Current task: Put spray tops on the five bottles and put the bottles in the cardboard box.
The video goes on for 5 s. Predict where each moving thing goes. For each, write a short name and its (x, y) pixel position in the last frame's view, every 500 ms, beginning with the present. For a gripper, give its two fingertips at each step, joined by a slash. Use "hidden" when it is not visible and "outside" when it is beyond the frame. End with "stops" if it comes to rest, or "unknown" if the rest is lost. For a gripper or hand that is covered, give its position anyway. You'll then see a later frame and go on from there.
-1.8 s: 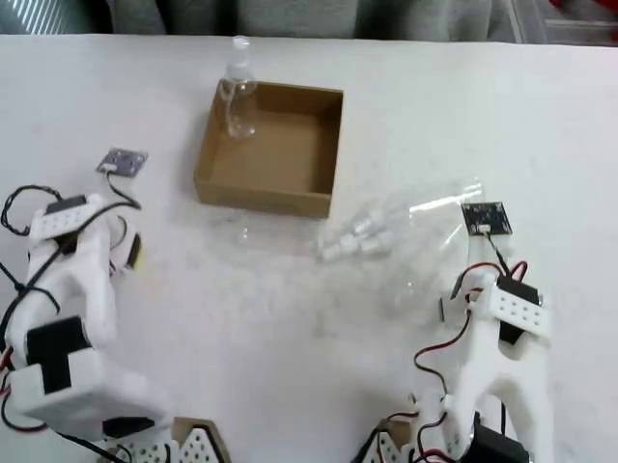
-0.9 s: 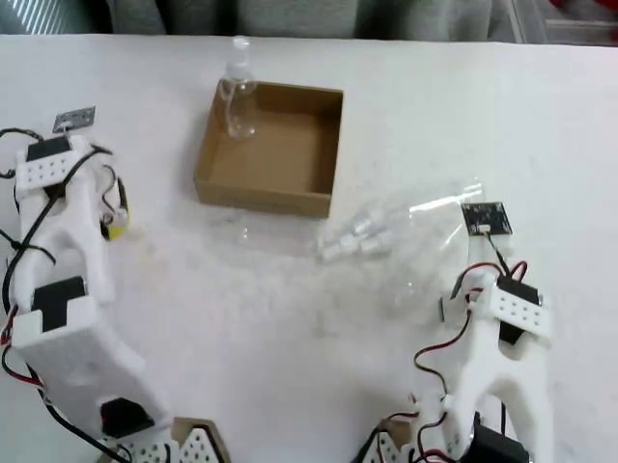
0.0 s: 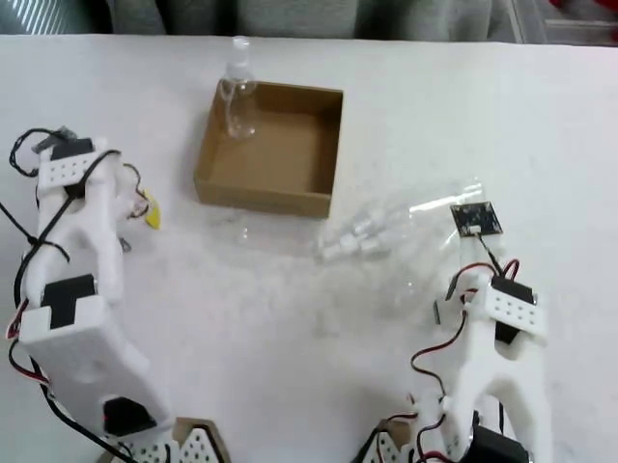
white spray top with tube: hidden hidden hidden hidden (154, 254) (163, 253) (172, 251) (177, 251) (175, 255) (171, 259) (168, 263)
left gripper: (126, 247)/(156, 228) (128, 236)/(153, 214) (139, 235)/(159, 221) (150, 234)/(166, 229) (159, 233)/(174, 233) (165, 230)/(183, 228) (170, 227)/(192, 222) (172, 227)/(194, 220) (168, 229)/(188, 223) (164, 231)/(182, 226) (164, 232)/(182, 231)

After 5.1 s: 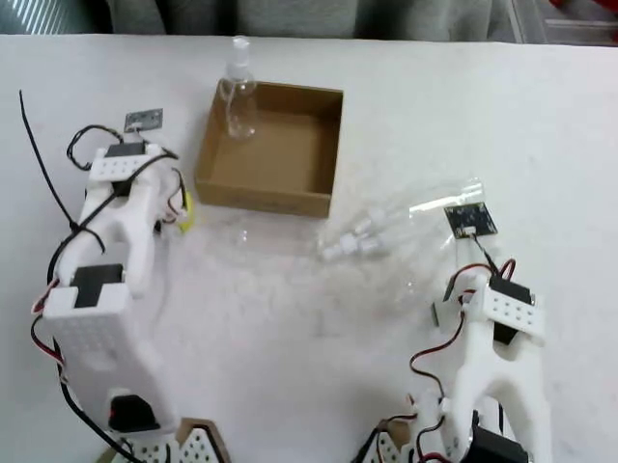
clear plastic bottle: hidden (501, 371) (501, 371) (501, 371) (502, 371) (507, 369) (517, 361) (522, 357) (526, 353) (527, 353) (533, 348)
right gripper: (445, 331)/(478, 329) (470, 331)/(510, 338) (472, 332)/(516, 340) (473, 333)/(517, 339) (476, 336)/(520, 338) (482, 339)/(524, 339) (491, 336)/(532, 332) (492, 337)/(534, 328) (490, 338)/(534, 325) (489, 338)/(536, 326) (503, 331)/(546, 328)

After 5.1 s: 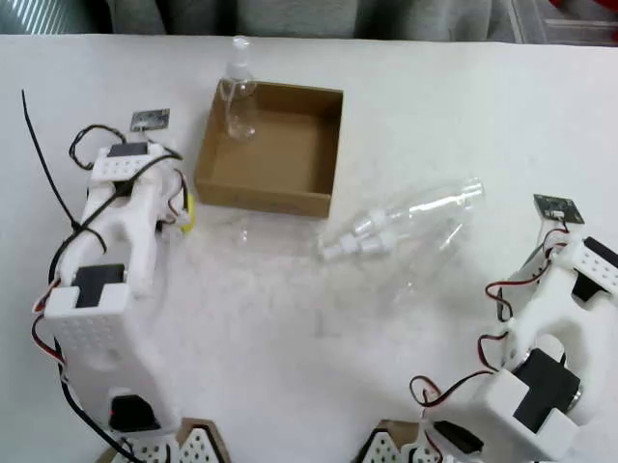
clear plastic bottle: (534, 347) (535, 347) (537, 347) (538, 347) (540, 345) (534, 340) (518, 333) (491, 302) (474, 210) (444, 130) (413, 93)
right gripper: (507, 329)/(548, 328) (509, 330)/(550, 326) (510, 334)/(550, 325) (505, 340)/(548, 327) (507, 333)/(550, 323) (503, 326)/(546, 319) (490, 315)/(532, 314) (466, 280)/(510, 284) (454, 176)/(498, 180) (428, 96)/(470, 98) (403, 64)/(442, 77)

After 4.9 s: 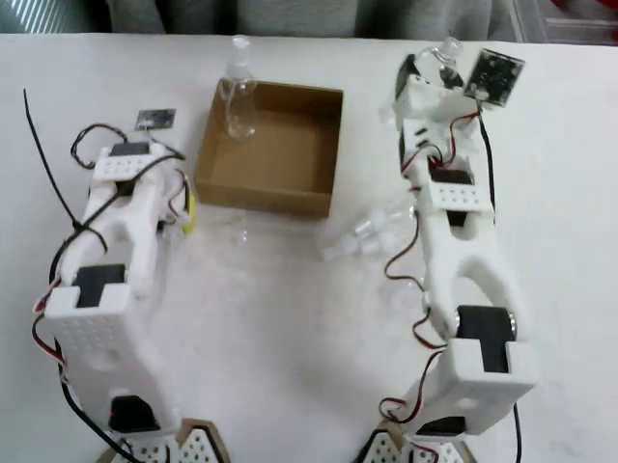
white spray top with tube: (164, 264) (167, 265) (167, 265) (166, 261) (155, 224) (132, 130) (135, 65) (182, 34) (188, 66) (216, 117) (235, 129)
clear plastic bottle: (420, 84) (385, 130) (335, 199) (308, 245) (298, 258) (292, 258) (277, 264) (261, 267) (250, 258) (263, 247) (263, 247)
left gripper: (167, 232)/(185, 232) (170, 233)/(189, 233) (170, 233)/(189, 233) (168, 230)/(188, 230) (155, 200)/(178, 199) (123, 109)/(155, 105) (114, 33)/(153, 28) (150, 0)/(194, 0) (159, 21)/(202, 14) (191, 74)/(232, 70) (210, 87)/(250, 82)
right gripper: (410, 55)/(450, 70) (372, 98)/(409, 104) (306, 178)/(352, 170) (275, 226)/(323, 209) (266, 245)/(312, 224) (259, 248)/(305, 225) (243, 256)/(280, 229) (229, 260)/(269, 234) (217, 254)/(255, 229) (232, 240)/(272, 218) (232, 240)/(272, 218)

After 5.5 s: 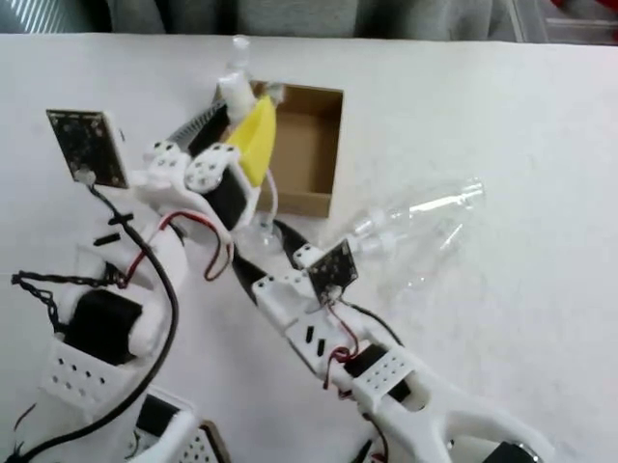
white spray top with tube: (253, 141) (253, 142) (245, 141) (241, 139) (238, 136) (238, 136) (246, 152) (257, 175) (266, 195) (271, 211) (273, 221)
clear plastic bottle: (263, 247) (263, 247) (263, 247) (263, 247) (263, 247) (263, 247) (264, 247) (268, 246) (272, 246) stops
left gripper: (229, 99)/(268, 95) (229, 103)/(268, 96) (220, 102)/(259, 97) (215, 99)/(255, 95) (213, 96)/(252, 92) (213, 96)/(252, 92) (223, 119)/(260, 114) (238, 143)/(273, 140) (250, 165)/(283, 165) (256, 182)/(290, 187) (261, 193)/(294, 199)
right gripper: (232, 240)/(272, 218) (232, 240)/(272, 218) (232, 240)/(272, 218) (232, 240)/(272, 218) (232, 240)/(272, 218) (232, 240)/(272, 218) (233, 240)/(273, 218) (237, 238)/(277, 217) (240, 237)/(281, 216) stops

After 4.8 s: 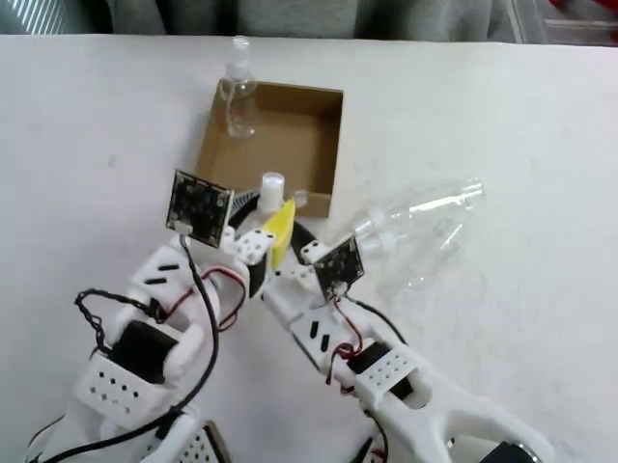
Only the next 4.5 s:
white spray top with tube: (273, 219) (273, 225) (278, 229) (280, 228) (281, 225) (281, 225) (285, 223) stops
clear plastic bottle: (274, 246) (276, 245) (281, 242) (283, 241) stops
left gripper: (261, 191)/(294, 198) (262, 195)/(295, 202) (263, 196)/(299, 202) (266, 195)/(301, 202) (269, 195)/(304, 201) (268, 196)/(303, 202) (269, 196)/(323, 218) (269, 196)/(325, 221) (261, 198)/(318, 227) (233, 193)/(294, 224)
right gripper: (242, 235)/(284, 215) (244, 233)/(287, 214) (249, 230)/(293, 211) (250, 229)/(295, 210) stops

